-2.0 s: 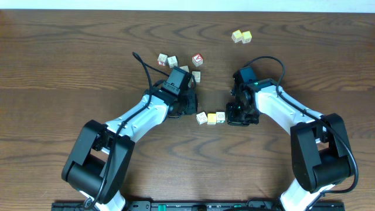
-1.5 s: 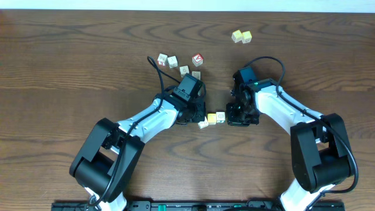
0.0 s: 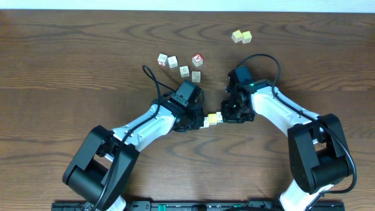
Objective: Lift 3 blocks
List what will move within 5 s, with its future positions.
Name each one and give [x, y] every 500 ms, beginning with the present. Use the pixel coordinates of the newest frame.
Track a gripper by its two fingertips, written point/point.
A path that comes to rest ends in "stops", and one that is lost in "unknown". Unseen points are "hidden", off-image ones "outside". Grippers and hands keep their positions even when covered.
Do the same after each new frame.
robot's left gripper: [198, 123]/[199, 123] [197, 118]/[197, 117] [177, 113]/[178, 113] [172, 119]/[173, 119] stops
robot's right gripper: [226, 120]/[227, 120] [227, 121]/[227, 121] [231, 97]/[232, 97] [211, 103]/[211, 103] [211, 111]/[211, 111] [213, 111]/[213, 111] [222, 108]/[222, 108] [219, 111]/[219, 111] [219, 113]/[219, 113] [220, 114]/[220, 114] [209, 100]/[209, 100]

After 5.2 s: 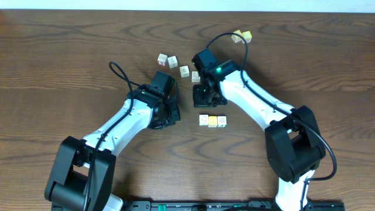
robot's left gripper: [171, 120]/[172, 120] [171, 121]/[172, 120] [171, 121]/[172, 120] [171, 121]/[172, 120] [171, 121]/[172, 120] [171, 121]/[172, 120] [153, 110]/[154, 109] [143, 113]/[144, 113] [141, 103]/[142, 103] [156, 109]/[157, 109] [178, 120]/[179, 120]
robot's right gripper: [202, 104]/[202, 104] [203, 108]/[203, 108] [205, 111]/[205, 111] [203, 113]/[203, 113] [204, 114]/[204, 114] [218, 95]/[218, 95] [277, 88]/[277, 88] [297, 107]/[297, 107] [284, 117]/[284, 117] [261, 119]/[261, 119] [242, 116]/[242, 116]

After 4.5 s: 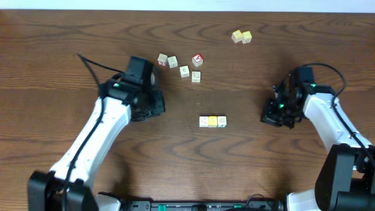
robot's left gripper: [156, 109]/[157, 109] [178, 120]/[179, 120] [188, 120]/[189, 120] [190, 119]/[191, 119] [190, 120]/[191, 120] [189, 123]/[190, 123] [192, 123]/[192, 123] [194, 123]/[195, 123] stops
robot's right gripper: [261, 119]/[261, 119] [242, 116]/[242, 116] [239, 117]/[239, 117] [236, 117]/[236, 117] [232, 117]/[232, 117] [230, 118]/[230, 118] [229, 119]/[229, 119] [229, 121]/[229, 121] [228, 121]/[228, 121] stops

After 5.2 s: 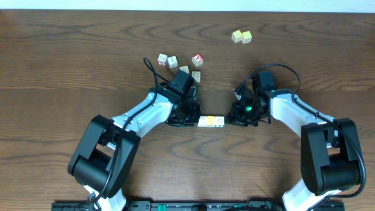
white wooden block with red markings: [202, 121] [202, 121] [202, 121] [202, 121] [202, 121] [202, 121] [200, 120] [199, 121] [198, 119] [197, 116] [197, 115]
yellow-faced wooden block: [211, 121] [211, 121] [211, 121] [211, 121] [210, 121] [210, 121] [209, 119] [208, 120] [207, 118] [206, 115] [206, 115]
white wooden block with green J: [220, 121] [220, 121] [220, 121] [220, 121] [219, 121] [219, 121] [217, 118] [217, 119] [216, 117] [215, 114] [215, 113]
robot's right gripper: [225, 121]/[225, 121] [225, 121]/[225, 121] [225, 121]/[225, 121] [225, 121]/[225, 121] [225, 121]/[225, 121] [224, 121]/[224, 121] [223, 117]/[223, 117] [222, 116]/[222, 116] [220, 114]/[220, 114] [220, 111]/[220, 111] [220, 110]/[220, 110]

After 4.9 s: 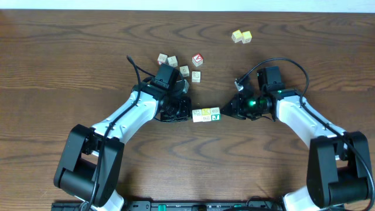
robot's left gripper: [192, 116]/[193, 116] [191, 114]/[191, 114] [193, 112]/[194, 112] [192, 111]/[193, 111] stops

